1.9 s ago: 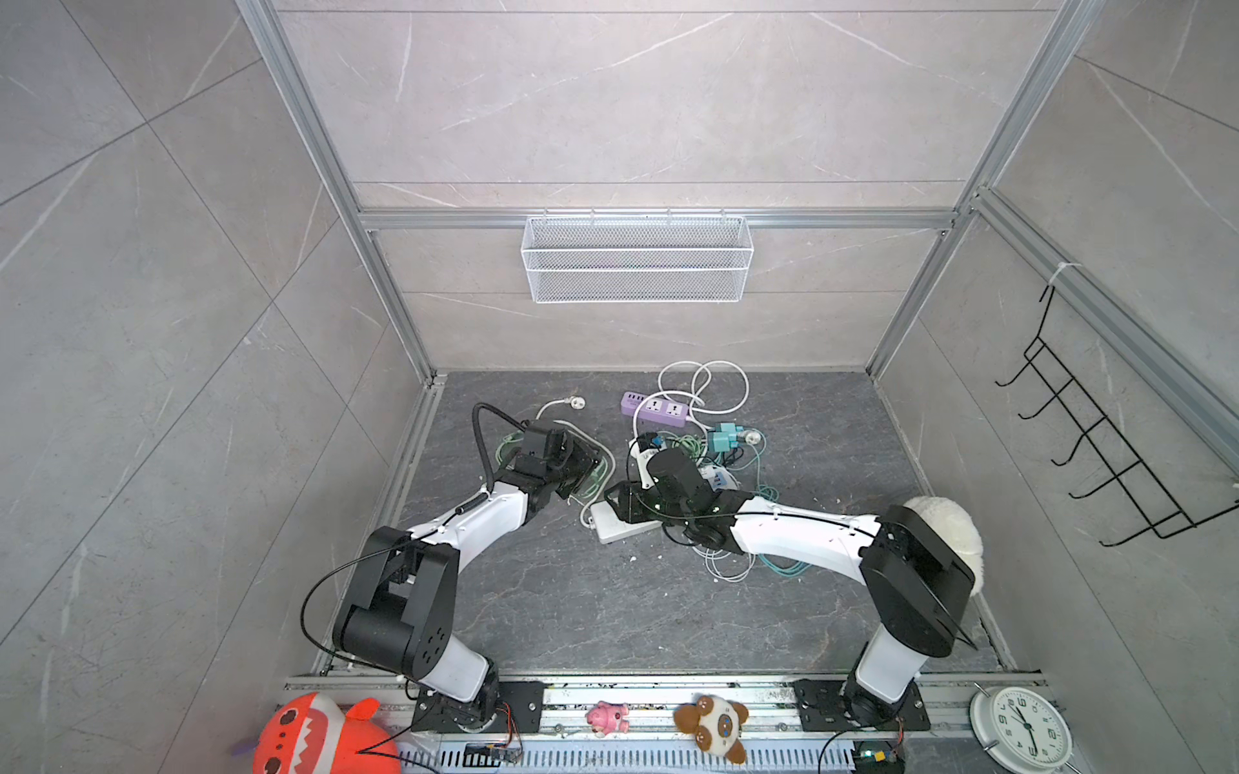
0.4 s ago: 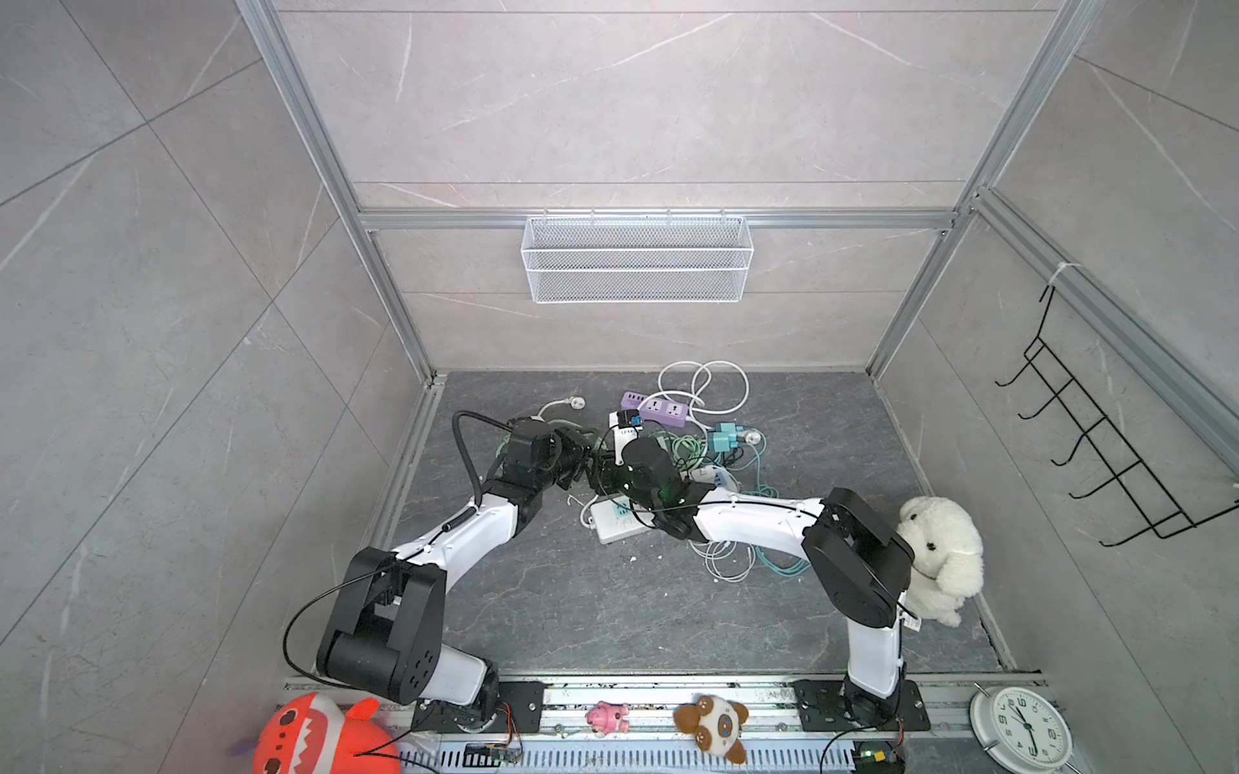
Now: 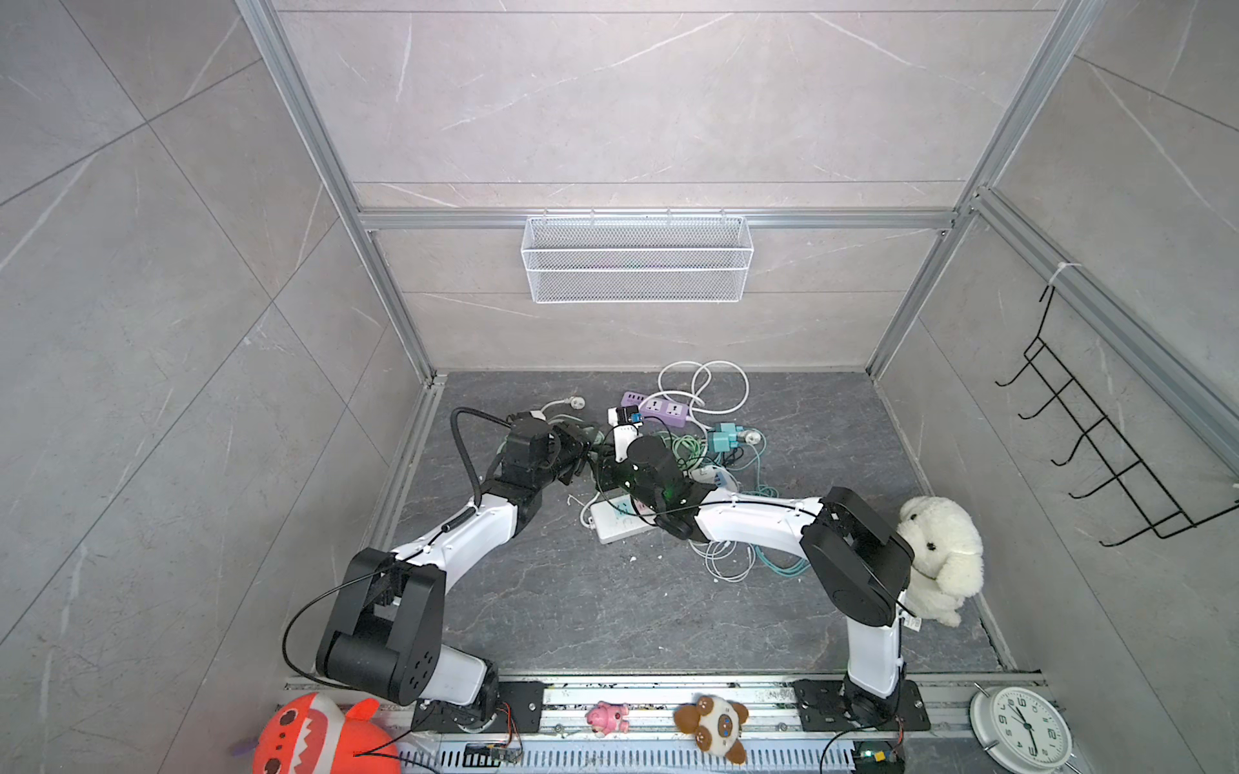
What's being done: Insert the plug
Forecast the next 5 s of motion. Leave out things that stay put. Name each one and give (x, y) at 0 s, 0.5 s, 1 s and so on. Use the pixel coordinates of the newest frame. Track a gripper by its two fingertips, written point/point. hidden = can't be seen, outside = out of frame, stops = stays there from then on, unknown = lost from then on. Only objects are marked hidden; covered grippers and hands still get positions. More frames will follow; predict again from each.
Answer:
white power strip: (664, 505) (664, 505) (664, 505) (664, 505) (664, 505) (664, 505) (664, 505) (667, 513) (680, 529) stops
green charger plug: (596, 453) (600, 451) (618, 432) (647, 451) (654, 472) (661, 493) (659, 494) (657, 497) (669, 516) (674, 523) (675, 527)
light green cable: (523, 461) (523, 461) (536, 466) (536, 466) (536, 466) (536, 466) (536, 466) (536, 466) (541, 473) stops
robot's left gripper: (594, 444)/(600, 427) (596, 452)/(610, 427) (557, 431)/(584, 409) (572, 483)/(593, 475) (596, 504)/(612, 500) (619, 501)/(635, 499) (600, 496)/(620, 495) (609, 501)/(626, 500) (636, 538)/(652, 537) (642, 545)/(657, 544) (633, 552)/(649, 552)
robot's right gripper: (584, 448)/(593, 446) (582, 449)/(591, 447) (614, 442)/(623, 441) (652, 457)/(658, 457) (661, 501)/(668, 502) (666, 506)/(675, 507) (659, 499)/(668, 499) (655, 507)/(665, 508) (663, 515)/(674, 516) (681, 528)/(692, 531) (671, 527)/(682, 532)

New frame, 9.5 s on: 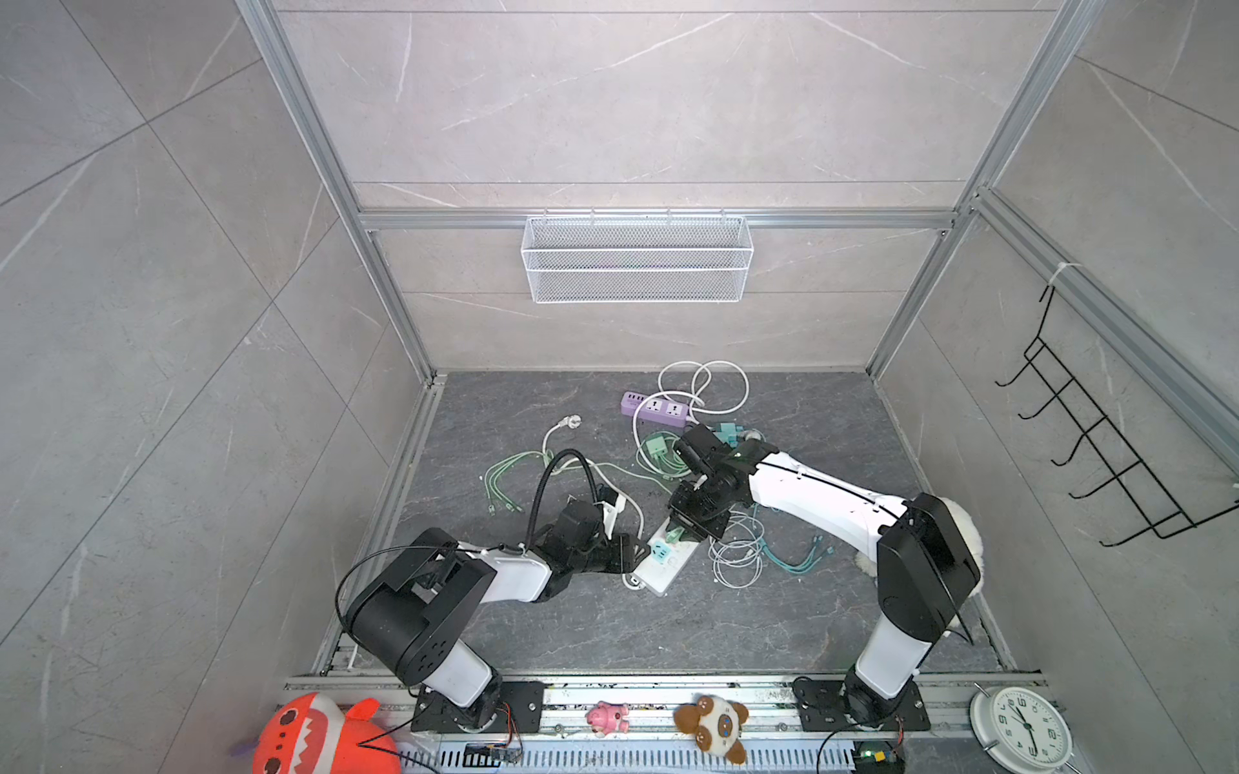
white power strip: (685, 536) (685, 536) (685, 536) (685, 536) (685, 536) (686, 537) (686, 535) (682, 521) (678, 507) (676, 497) (674, 478)
purple power strip: (654, 408) (654, 408) (654, 408) (654, 408) (654, 408) (654, 408) (654, 408) (650, 404) (647, 401) (645, 399) (636, 391)
green charger plug: (676, 534) (676, 535) (676, 535) (676, 536) (678, 536) (679, 537) (678, 537) (678, 520) (678, 503) (676, 495) (674, 475)
coiled green cable: (676, 453) (676, 453) (676, 453) (676, 453) (676, 453) (676, 453) (675, 451) (672, 444) (670, 437) (668, 433) (659, 426)
coiled white cable: (736, 550) (736, 550) (736, 550) (736, 550) (736, 550) (736, 550) (737, 547) (732, 534) (728, 521) (724, 515) (720, 493)
robot's left gripper: (635, 551)/(650, 552) (635, 551)/(651, 552) (636, 551)/(651, 551) (636, 550)/(651, 551) (637, 551)/(651, 551) (637, 551)/(651, 551) (644, 557)/(658, 559) (649, 554)/(663, 557) (648, 557)/(663, 561) (634, 540)/(652, 544) (629, 516)/(647, 518)
robot's right gripper: (670, 531)/(679, 538) (671, 531)/(681, 538) (674, 538)/(683, 545) (670, 532)/(680, 539) (674, 534)/(683, 541) (674, 534)/(683, 541) (672, 539)/(682, 545) (676, 532)/(686, 539) (670, 509)/(679, 516) (668, 502)/(677, 508) (667, 479)/(676, 484)

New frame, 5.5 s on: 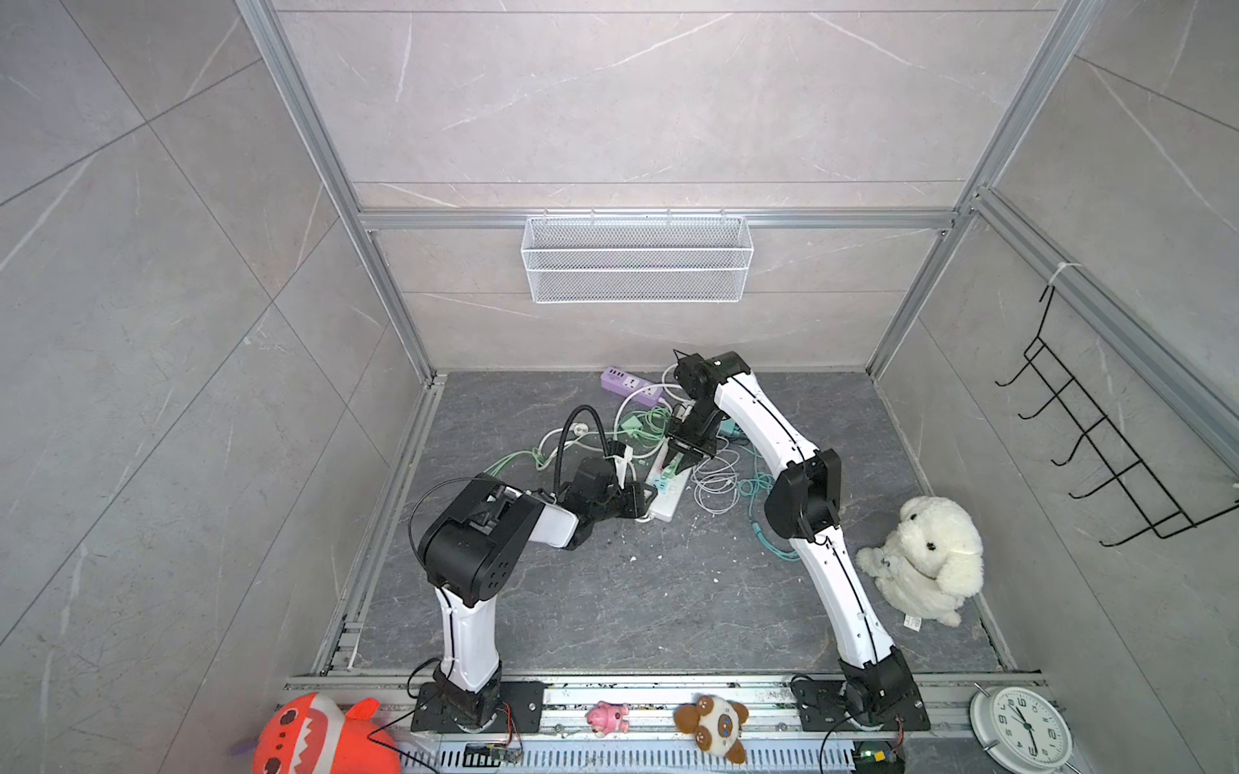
robot's left gripper: (642, 493)/(657, 494) (645, 495)/(659, 495) (645, 495)/(658, 495) (645, 495)/(658, 495) (645, 495)/(658, 494) (644, 497)/(657, 497) (632, 502)/(653, 501) (580, 480)/(610, 477) (600, 394)/(629, 396) (618, 420)/(643, 416) (622, 424)/(645, 417)
robot's right gripper: (666, 468)/(676, 473) (667, 470)/(677, 473) (665, 472)/(675, 475) (664, 459)/(677, 462) (667, 461)/(679, 463) (667, 462)/(678, 465) (660, 455)/(679, 459) (668, 445)/(691, 450) (695, 460)/(718, 462) (727, 454)/(750, 457) (717, 463)/(740, 465)

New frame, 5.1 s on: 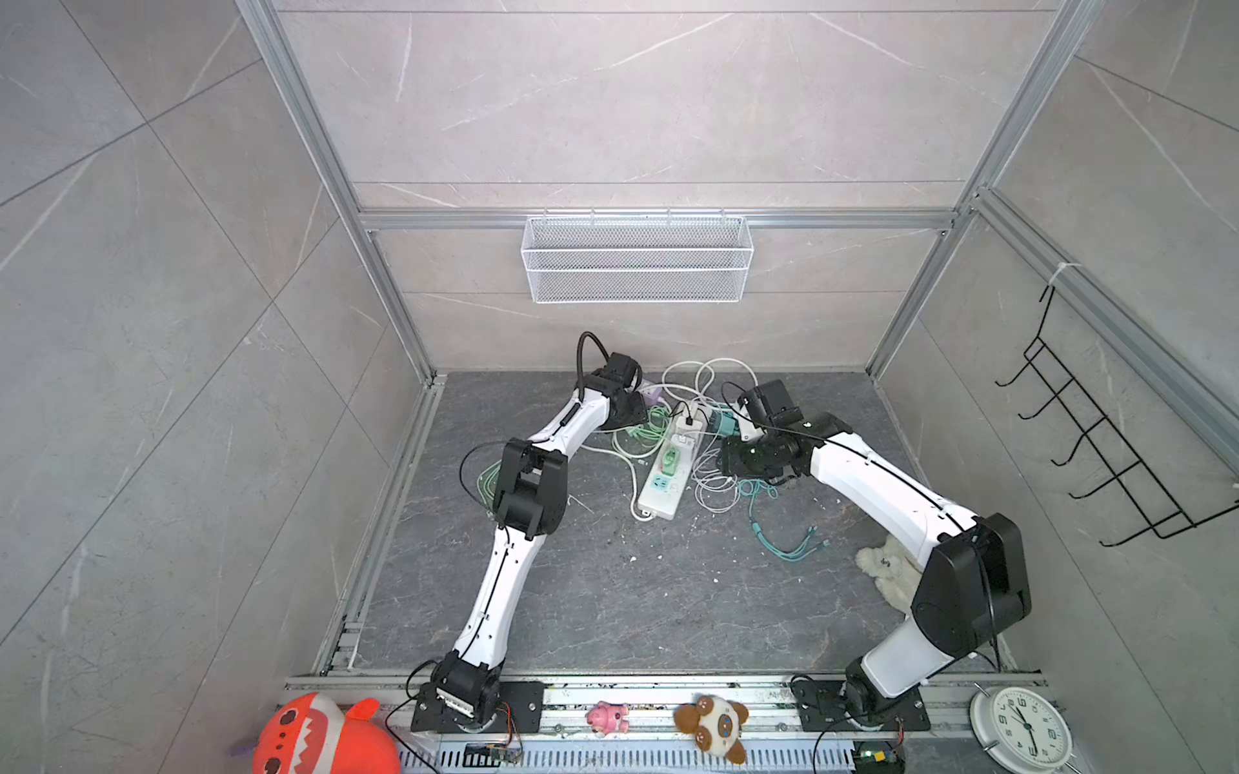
green charger plug: (631, 426) (631, 426) (627, 416) (616, 422) (611, 427) (614, 430) (618, 433) (622, 437) (651, 433) (659, 453) (662, 464)
coiled green cable: (650, 424) (650, 424) (645, 430) (633, 443) (627, 453) (632, 460) (637, 466) (637, 469) (662, 462) (665, 477) (674, 497)
robot's left gripper: (622, 424)/(645, 417) (627, 423)/(643, 418) (620, 403)/(637, 397) (595, 371)/(614, 364) (608, 426)/(623, 416) (611, 425)/(624, 413) (612, 422)/(624, 409) (601, 429)/(622, 409) (587, 413)/(627, 426) (638, 437)/(663, 483) (645, 447)/(658, 489)
robot's right gripper: (717, 464)/(740, 465) (718, 463)/(740, 465) (710, 455)/(731, 456) (677, 425)/(691, 427) (627, 440)/(639, 440) (615, 442)/(629, 442) (606, 430)/(620, 430) (608, 436)/(617, 435) (657, 429)/(665, 430) (657, 463)/(665, 464) (654, 478)/(662, 478)

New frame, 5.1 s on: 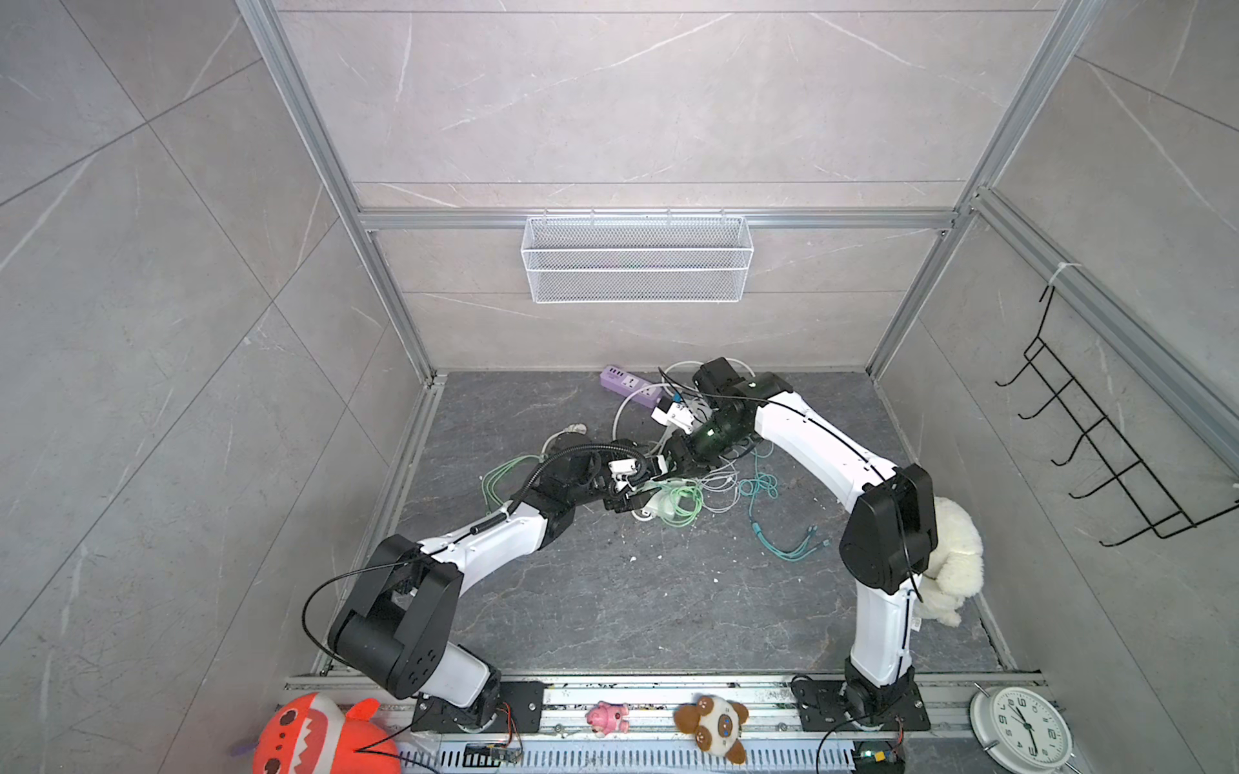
green charger plug: (662, 464) (667, 463) (672, 460) (674, 461) (694, 458) (731, 441) (767, 425) (780, 424) (714, 474) (670, 474) hidden
coiled green cable: (678, 501) (679, 496) (691, 491) (706, 479) (725, 474) (746, 464) (768, 455) (795, 473) (732, 513) (718, 524) (720, 522)
robot's left gripper: (648, 448)/(658, 488) (656, 462)/(661, 485) (667, 460)/(675, 481) (674, 458)/(685, 476) (681, 464)/(692, 481) (676, 449)/(701, 489) (659, 432)/(690, 471) (641, 446)/(674, 479) (606, 445)/(641, 462) (619, 464)/(648, 473) (600, 463)/(631, 472)
robot's right gripper: (654, 478)/(662, 479) (654, 478)/(661, 479) (687, 461)/(705, 464) (692, 486)/(706, 486) (672, 467)/(687, 470) (685, 467)/(694, 469) (769, 417)/(780, 420) (791, 409)/(801, 413) (708, 477)/(718, 479) (668, 473)/(679, 476) (660, 476)/(671, 478)

